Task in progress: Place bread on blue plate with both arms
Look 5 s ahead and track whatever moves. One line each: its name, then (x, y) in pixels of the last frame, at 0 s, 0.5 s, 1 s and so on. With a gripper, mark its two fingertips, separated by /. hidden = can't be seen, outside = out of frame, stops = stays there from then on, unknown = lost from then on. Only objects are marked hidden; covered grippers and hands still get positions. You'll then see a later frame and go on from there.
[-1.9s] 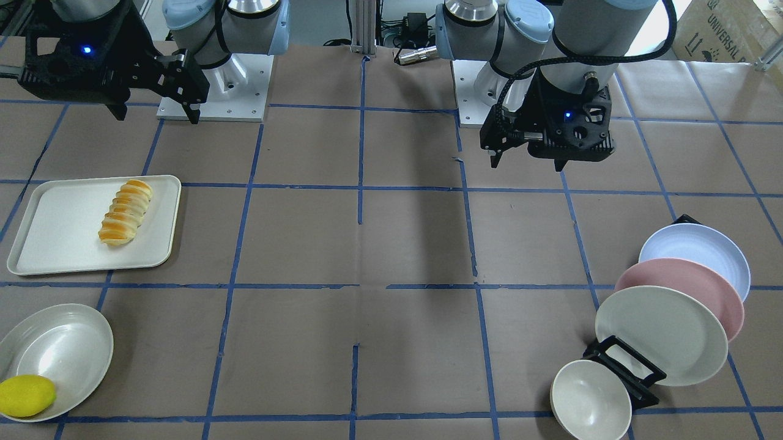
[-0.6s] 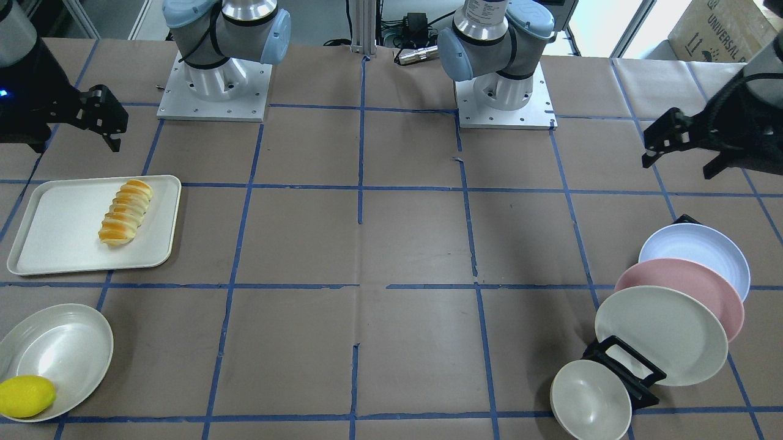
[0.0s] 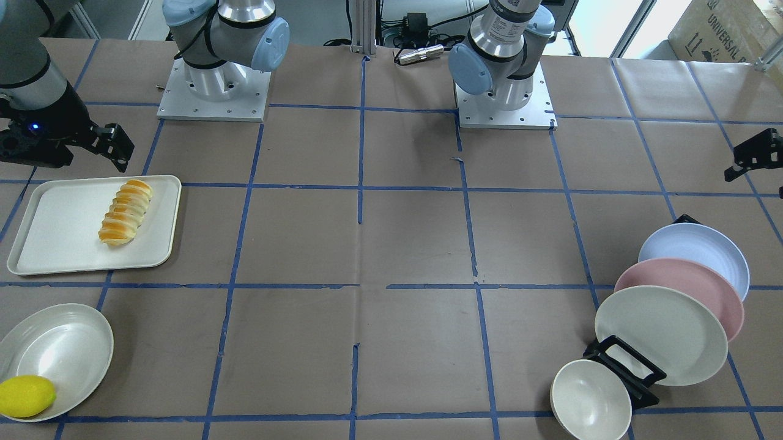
ridged bread loaf: (125, 211) (125, 211) (125, 211) (125, 211) (125, 212) (125, 213) (120, 210) (98, 189) (75, 167) (80, 153) (122, 150)
blue plate: (694, 265) (694, 265) (694, 265) (694, 265) (696, 258) (700, 249) (695, 236) (625, 222) (555, 208) (475, 214) (385, 245)
robot's left gripper: (776, 194)/(726, 178) outside/(746, 220) (776, 276)/(737, 258) (755, 296)/(721, 279) (733, 289)/(725, 285) (737, 279)/(736, 279) (765, 251)/(764, 250) (779, 211)/(777, 210) (662, 206)/(660, 205) (520, 231)/(518, 230) (429, 266)/(428, 265)
robot's right gripper: (123, 168)/(71, 161) (130, 182)/(94, 174) (144, 201)/(111, 193) (140, 211)/(107, 205) (141, 211)/(110, 206) (143, 215)/(114, 211) (137, 219)/(120, 217) (120, 214)/(114, 213) (90, 184)/(84, 183) (61, 145)/(54, 145) (126, 150)/(119, 151)

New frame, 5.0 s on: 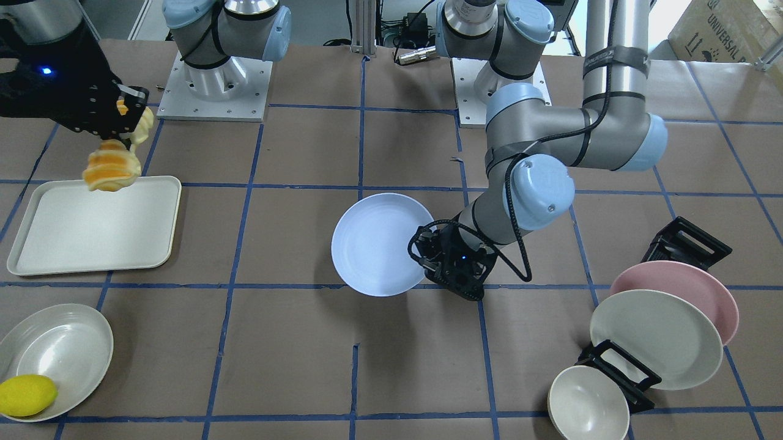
ridged bread loaf: (120, 149) (171, 167) (222, 185) (271, 216) (320, 247) (345, 267) (350, 278) (350, 287) (345, 293) (340, 291) (334, 288)
blue plate: (385, 244) (368, 264) (352, 282) stops
robot's left gripper: (432, 264)/(430, 263) (399, 294)/(397, 293) (424, 303)/(397, 291) (505, 245)/(452, 230) (572, 174)/(511, 165) (565, 164)/(506, 160) stops
robot's right gripper: (123, 150)/(116, 150) (182, 168)/(175, 168) (228, 182)/(221, 182) (286, 210)/(280, 210) (330, 240)/(324, 240) (352, 270)/(347, 271) (354, 278)/(349, 279) (358, 276)/(344, 278) (375, 270)/(329, 277) (374, 270)/(328, 277) (336, 266)/(282, 269)

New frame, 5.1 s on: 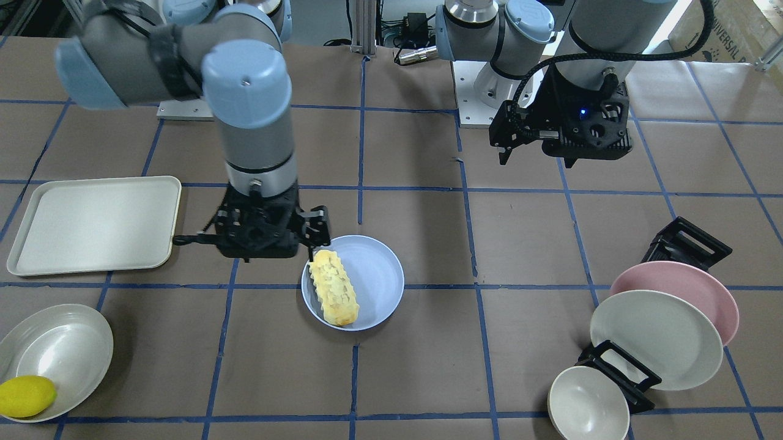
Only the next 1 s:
robot's right gripper: (312, 258)/(255, 259) (218, 215)/(151, 211) (212, 152)/(146, 147)

